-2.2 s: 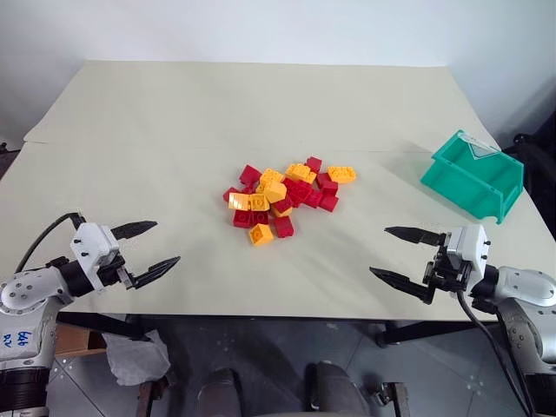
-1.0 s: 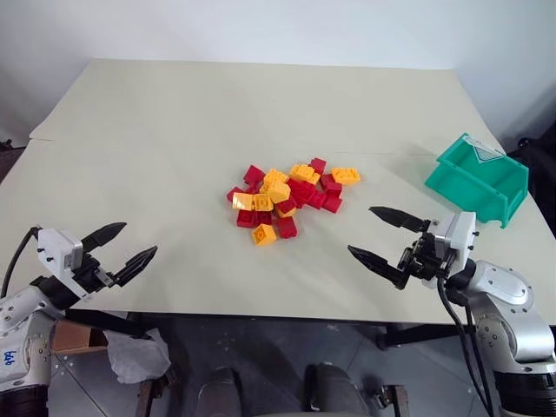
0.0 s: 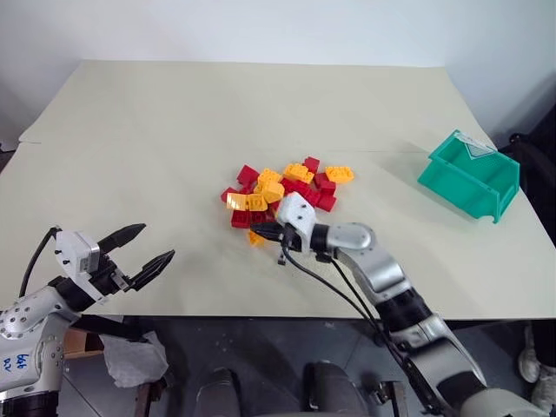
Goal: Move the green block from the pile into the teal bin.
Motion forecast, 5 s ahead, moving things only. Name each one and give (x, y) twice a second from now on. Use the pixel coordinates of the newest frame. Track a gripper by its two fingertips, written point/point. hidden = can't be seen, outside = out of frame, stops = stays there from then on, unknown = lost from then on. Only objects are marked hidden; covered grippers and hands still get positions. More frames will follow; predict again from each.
green block: hidden hidden (252, 176) (255, 174) (260, 173) (259, 173) (250, 174) (242, 175) (247, 175) (260, 175) (273, 175)
long yellow block: (269, 178) (256, 155) (240, 132) (245, 131) (250, 130) (249, 130) (242, 131) (236, 131) (243, 130) (258, 130) (273, 130)
pile of red and yellow blocks: (281, 198) (274, 197) (268, 196) (271, 196) (276, 196) (275, 196) (270, 197) (265, 197) (272, 196) (284, 196) (296, 196)
left gripper: (147, 225)/(175, 250) (165, 220)/(191, 249) (179, 215)/(204, 247) (177, 219)/(202, 249) (163, 216)/(191, 244) (153, 210)/(183, 235) (152, 206)/(184, 230) (154, 203)/(185, 228) (157, 197)/(188, 222) (195, 176)/(217, 207) (233, 155)/(247, 191)
right gripper: (250, 226)/(250, 228) (260, 183)/(261, 187) (270, 181)/(271, 185) (291, 202)/(291, 205) (321, 195)/(312, 208) (295, 171)/(277, 193) (263, 161)/(245, 187) (250, 162)/(236, 192) (292, 152)/(275, 182) (333, 182)/(312, 215) (374, 212)/(350, 247)

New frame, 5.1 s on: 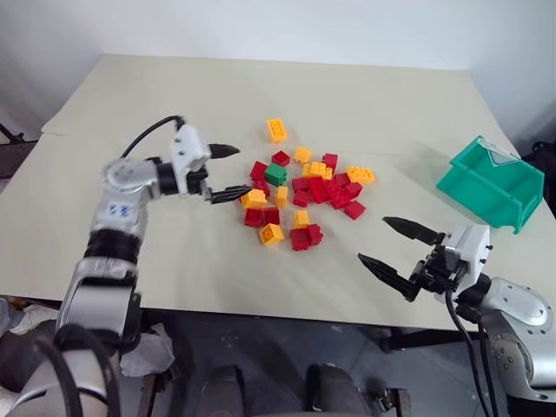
green block: (275, 175) (275, 175) (277, 174) (281, 171) (315, 191) (349, 211) (376, 227) (374, 228) (374, 228) (374, 227) (447, 184)
left gripper: (241, 151)/(253, 188) (268, 155)/(276, 188) (282, 161)/(289, 184) (281, 162)/(288, 179) (320, 183)/(323, 207) (358, 203)/(357, 235) (381, 207)/(377, 247) (283, 189)/(286, 227) (224, 201)/(235, 238) (228, 206)/(240, 244) (244, 193)/(260, 227)
right gripper: (382, 218)/(357, 254) (387, 220)/(358, 253) (391, 221)/(357, 253) (394, 218)/(359, 249) (419, 232)/(380, 260) (443, 245)/(401, 271) (467, 254)/(423, 278) (436, 234)/(401, 262) (396, 221)/(367, 240) (384, 223)/(360, 232) (452, 187)/(432, 189)

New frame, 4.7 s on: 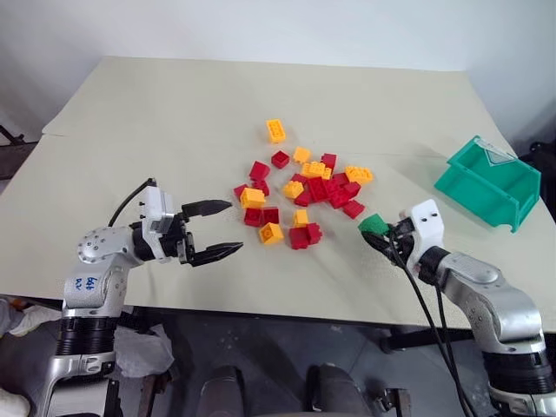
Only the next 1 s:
green block: (374, 227) (496, 155) (493, 170)
left gripper: (233, 204)/(244, 244) (251, 185)/(271, 216) (248, 187)/(270, 218)
right gripper: (382, 226)/(361, 232) (498, 162)/(479, 161) (499, 168)/(475, 164)

